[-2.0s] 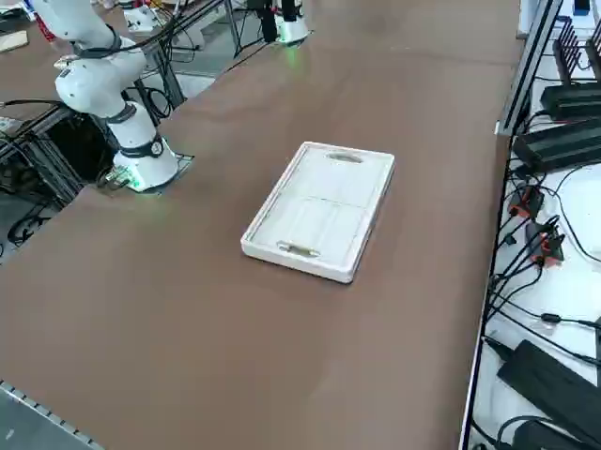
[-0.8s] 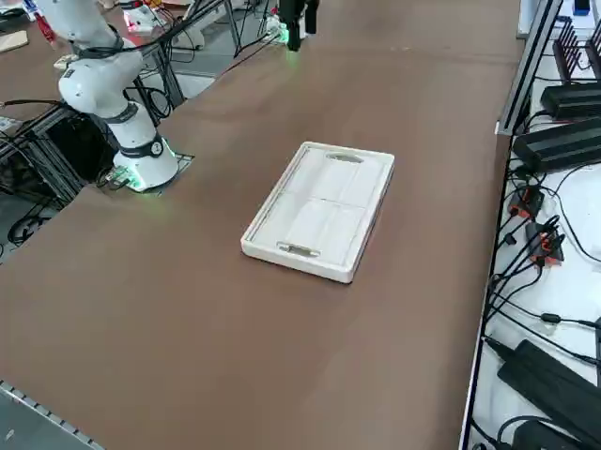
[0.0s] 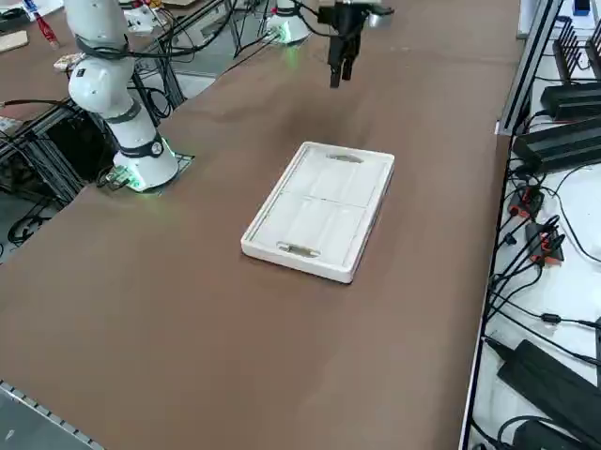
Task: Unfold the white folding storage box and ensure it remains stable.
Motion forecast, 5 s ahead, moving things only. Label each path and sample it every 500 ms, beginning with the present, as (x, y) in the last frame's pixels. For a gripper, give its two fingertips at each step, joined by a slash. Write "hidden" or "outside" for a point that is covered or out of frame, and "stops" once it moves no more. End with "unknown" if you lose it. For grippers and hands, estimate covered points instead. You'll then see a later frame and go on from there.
gripper: (334, 86)/(346, 79) (346, 121)/(356, 116) (354, 141)/(363, 137) (358, 147)/(367, 142) (352, 150)/(360, 145) (350, 150)/(357, 147) (349, 152)/(356, 149) (347, 155)/(354, 152) stops

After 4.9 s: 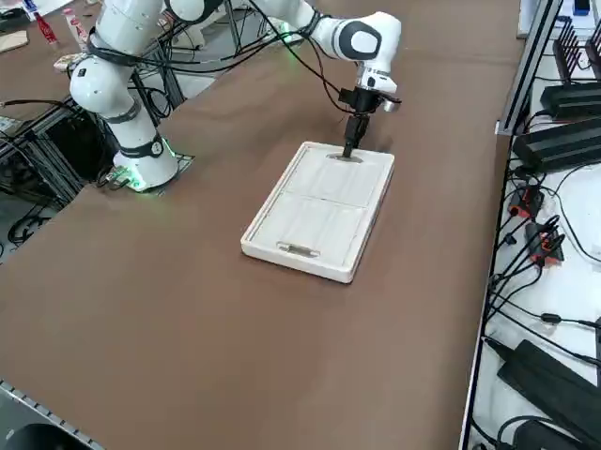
white folding storage box: (319, 212) (319, 212) (319, 212) (319, 212) (319, 211) (318, 210) (318, 205) (319, 201) (320, 197) (321, 193) (322, 190)
gripper: (346, 157)/(352, 154) (346, 157)/(351, 155) (345, 157)/(349, 155) (345, 157)/(349, 155) (346, 156)/(348, 155) (347, 153)/(349, 153) (346, 144)/(348, 145) (347, 133)/(348, 134) (349, 123)/(351, 125) (352, 115)/(353, 118) (353, 110)/(354, 113)

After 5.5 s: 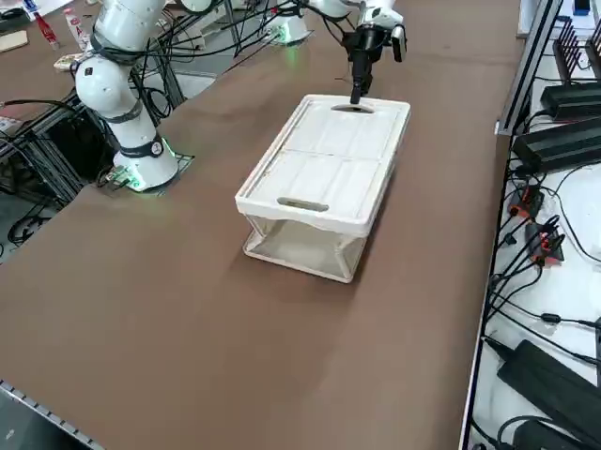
gripper: (355, 104)/(356, 108) (355, 102)/(357, 106) (357, 99)/(359, 103) (358, 98)/(359, 102) (356, 97)/(358, 102) (354, 96)/(355, 101) (351, 95)/(352, 100) (351, 95)/(352, 100) (350, 95)/(352, 100) (349, 93)/(351, 100) (350, 80)/(353, 90)

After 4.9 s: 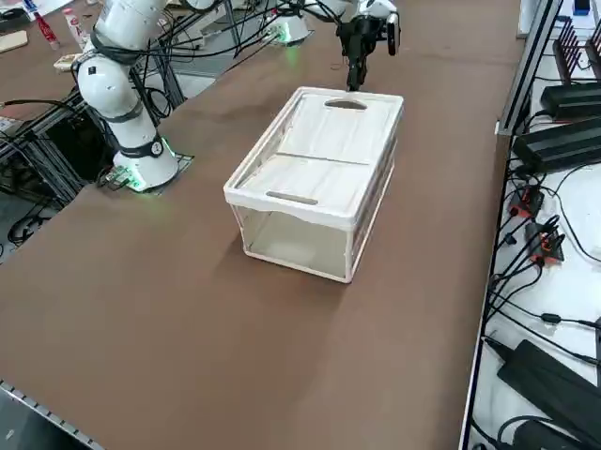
gripper: (350, 87)/(353, 96) (350, 74)/(352, 86) (350, 71)/(352, 84) (349, 60)/(350, 75) (345, 58)/(346, 64) (346, 82)/(348, 78) (343, 103)/(344, 100) (344, 123)/(344, 122) (340, 126)/(341, 126) stops

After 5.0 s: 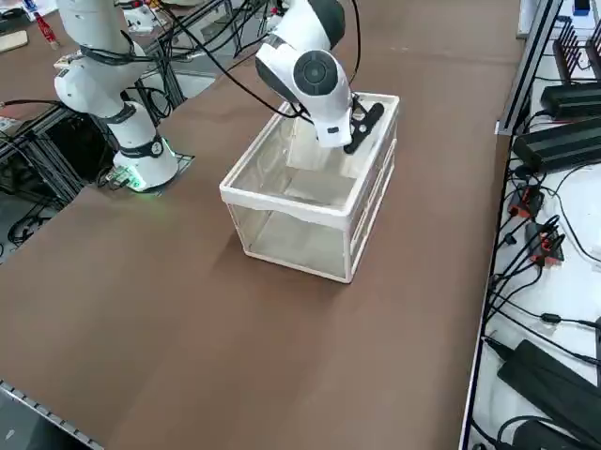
gripper: (342, 129)/(342, 129) (346, 131)/(347, 131) (354, 130)/(354, 130) (351, 131)/(352, 131) (329, 144)/(329, 144) (306, 174)/(306, 173) (294, 197)/(294, 197) (279, 215)/(279, 215) (273, 224)/(273, 224) stops

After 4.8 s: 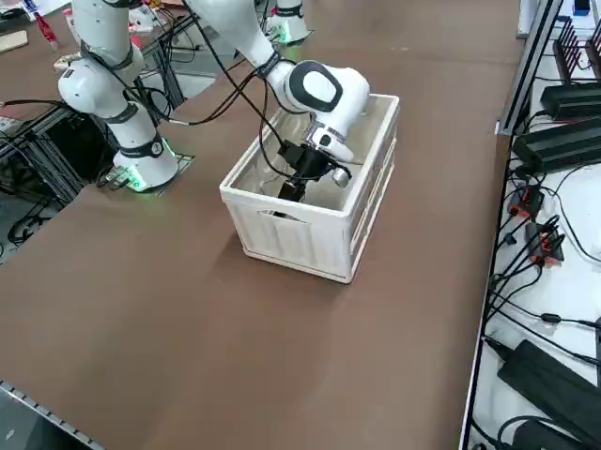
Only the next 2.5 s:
gripper: (273, 227)/(273, 227) (284, 211)/(285, 210) (295, 169)/(295, 169) (305, 124)/(306, 124) (294, 90)/(306, 76) (275, 47)/(295, 26)

